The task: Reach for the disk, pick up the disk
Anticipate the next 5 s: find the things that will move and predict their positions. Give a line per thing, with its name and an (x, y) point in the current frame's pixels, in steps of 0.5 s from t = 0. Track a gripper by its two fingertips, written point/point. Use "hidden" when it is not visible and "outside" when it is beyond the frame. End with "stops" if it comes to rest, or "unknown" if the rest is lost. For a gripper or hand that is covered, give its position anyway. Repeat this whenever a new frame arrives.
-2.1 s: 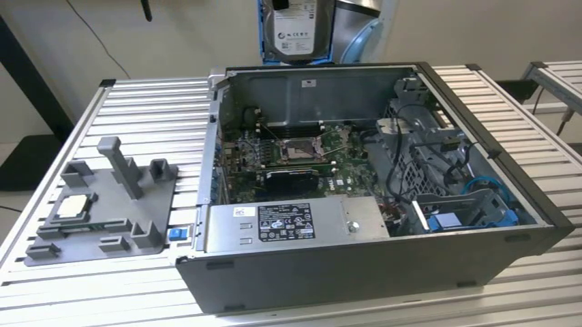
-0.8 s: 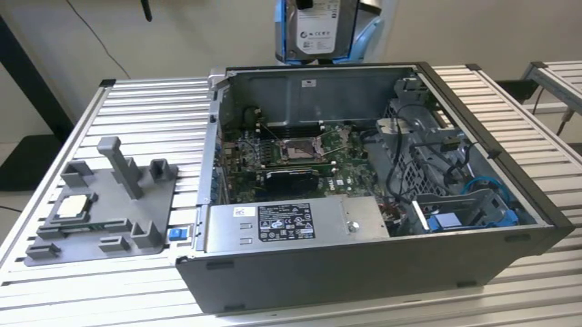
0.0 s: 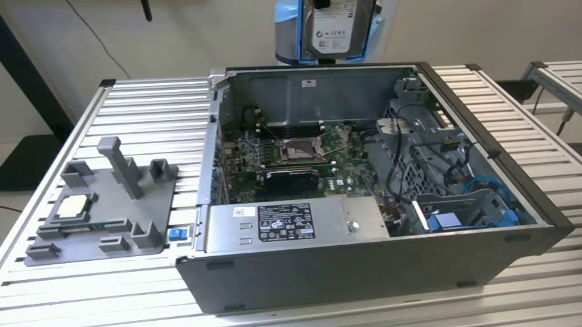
hard disk in blue caddy: (336, 17) (344, 17) (352, 17) (361, 17) (368, 16) (377, 16) (386, 16) (396, 15) (401, 15) (405, 16) (406, 16)
gripper: (322, 11)/(322, 11) (331, 10)/(331, 10) (340, 10)/(340, 10) (349, 10)/(349, 10) (356, 9)/(356, 9) (365, 9)/(365, 9) (375, 9)/(375, 9) (385, 9)/(385, 9) (392, 8)/(392, 8) stops

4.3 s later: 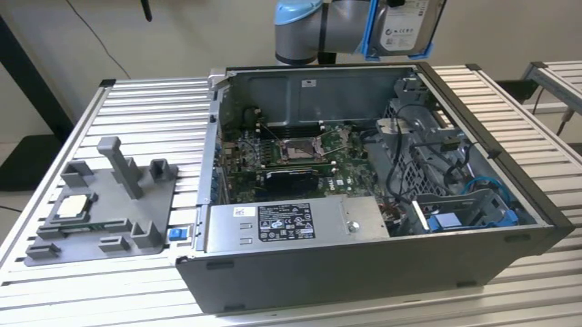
hard disk in blue caddy: (405, 15) (406, 16) (406, 17) (407, 17) (408, 18) (411, 20) (414, 22) (417, 24) (420, 26) (422, 28) (424, 30)
gripper: (394, 8)/(394, 8) (395, 8)/(395, 8) (395, 9)/(395, 9) (396, 9)/(396, 9) (397, 11)/(397, 11) (399, 13)/(399, 13) (401, 15)/(401, 15) (403, 17)/(403, 17) (406, 20)/(406, 20) (408, 22)/(408, 22) (410, 24)/(410, 24)

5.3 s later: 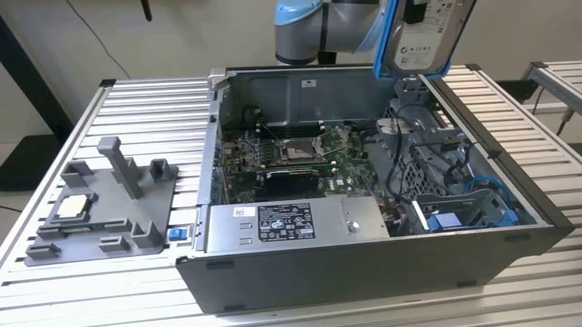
hard disk in blue caddy: (426, 31) (428, 33) (430, 36) (432, 38) (435, 41) (435, 41) (436, 42) (437, 43) (441, 46) (446, 48) (450, 51)
gripper: (411, 25)/(411, 25) (413, 27)/(413, 27) (415, 29)/(415, 29) (417, 32)/(417, 32) (419, 34)/(419, 34) (420, 34)/(420, 34) (420, 34)/(420, 34) (422, 36)/(422, 36) (425, 40)/(425, 40) (429, 44)/(429, 44) (432, 47)/(432, 47)

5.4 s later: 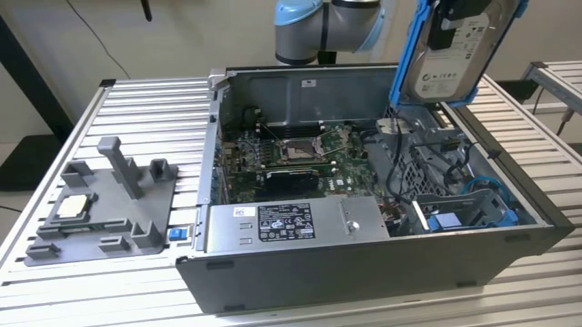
hard disk in blue caddy: (453, 54) (457, 58) (462, 61) (467, 64) (472, 68) (476, 72) (480, 75) (483, 79) (488, 83) (493, 87) (501, 93)
gripper: (435, 50)/(435, 50) (439, 54)/(439, 54) (443, 58)/(443, 58) (447, 62)/(447, 62) (450, 66)/(450, 66) (454, 70)/(454, 70) (457, 74)/(457, 74) (460, 78)/(460, 78) (466, 83)/(466, 83) (474, 90)/(474, 90) (483, 97)/(483, 97)

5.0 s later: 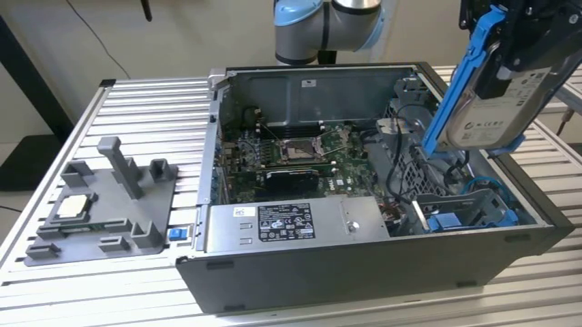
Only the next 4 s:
hard disk in blue caddy: (501, 93) (504, 98) (505, 104) (505, 111) (503, 118) (501, 124) (497, 132) (502, 135) (508, 137)
gripper: (483, 97)/(483, 97) (488, 103)/(488, 103) (488, 111)/(488, 111) (486, 118)/(486, 118) (487, 126)/(487, 126) (484, 132)/(484, 132) (480, 139)/(480, 139) (485, 142)/(485, 142) (492, 143)/(492, 143)

